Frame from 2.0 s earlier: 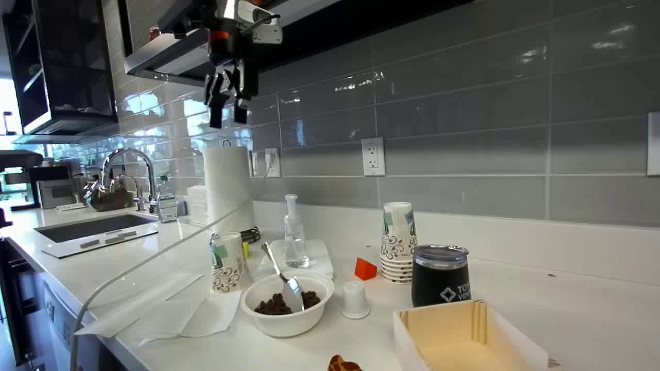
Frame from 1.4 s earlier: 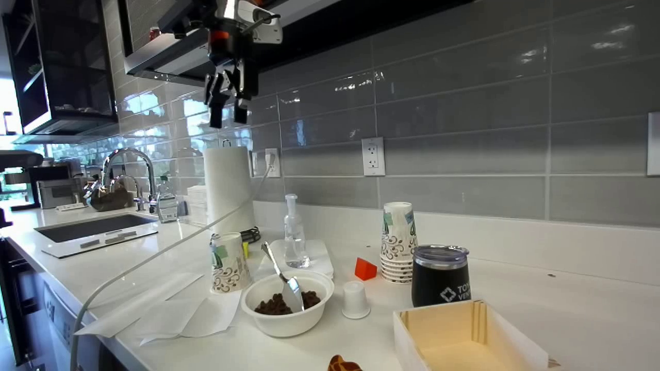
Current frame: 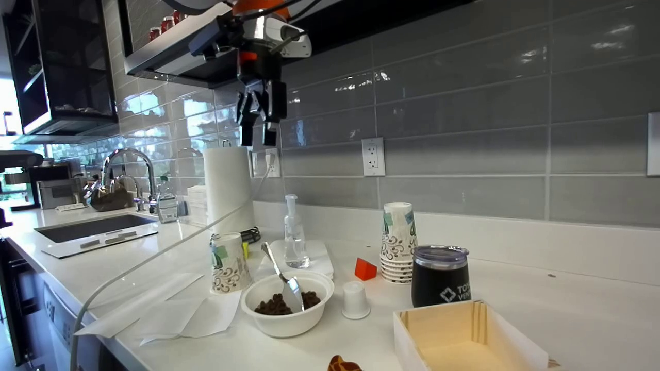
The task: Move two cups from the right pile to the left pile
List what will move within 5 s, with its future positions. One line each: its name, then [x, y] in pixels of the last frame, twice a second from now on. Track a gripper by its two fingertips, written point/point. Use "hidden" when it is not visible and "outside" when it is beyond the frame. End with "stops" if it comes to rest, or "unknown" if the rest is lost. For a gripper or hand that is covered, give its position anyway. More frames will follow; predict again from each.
two nested patterned paper cups: [398, 235] [398, 235] [398, 235] [398, 235] [398, 235] [398, 235] [399, 235] [401, 234] [404, 234] [400, 230] [391, 216]
gripper: [271, 146]/[249, 147] [294, 176]/[273, 171] [329, 187]/[309, 176] [362, 192]/[342, 180] [390, 195]/[373, 184] [408, 210]/[391, 198] [417, 216]/[401, 203] [412, 215]/[406, 209] [411, 211]/[410, 211] [406, 208]/[405, 208] [396, 193]/[395, 193]

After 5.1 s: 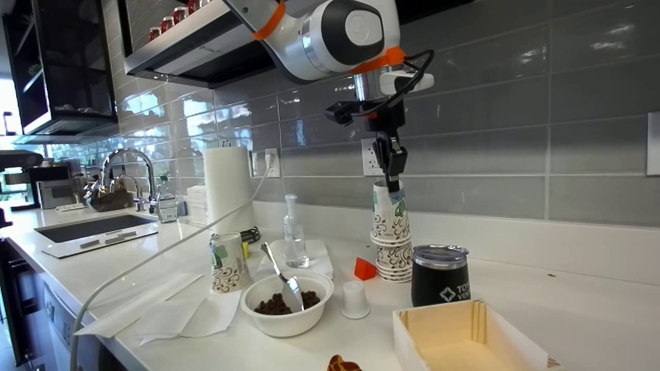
two nested patterned paper cups: [390, 214] [379, 206] [371, 198] [371, 181] [349, 179] [303, 194] [258, 197] [224, 198] [208, 195] [206, 195] [212, 203]
stack of patterned paper cups: [394, 248] [390, 250] [390, 253] [406, 248] stops
gripper: [394, 191]/[394, 191] [382, 182]/[381, 181] [373, 173]/[372, 173] [371, 155]/[370, 154] [346, 153]/[345, 152] [303, 167]/[303, 167] [257, 169]/[256, 169] [225, 167]/[224, 167] [212, 164]/[210, 164] [211, 162]/[209, 162] [219, 179]/[217, 179]

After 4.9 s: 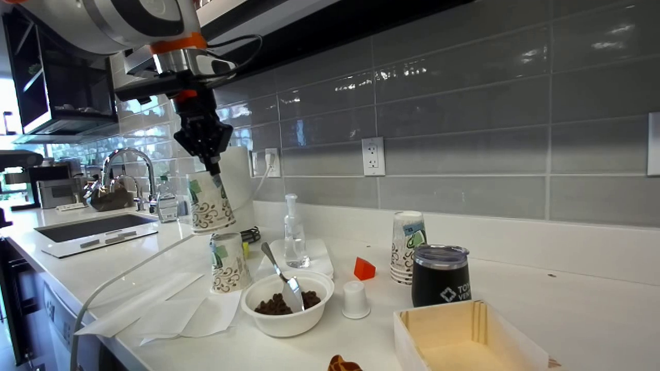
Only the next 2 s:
two nested patterned paper cups: [210, 202] [215, 207] [220, 213] [226, 220] [228, 249]
gripper: [216, 174]/[215, 174] [223, 186]/[222, 186] [227, 186]/[226, 186] [231, 193]/[230, 193] [239, 194]/[223, 196]

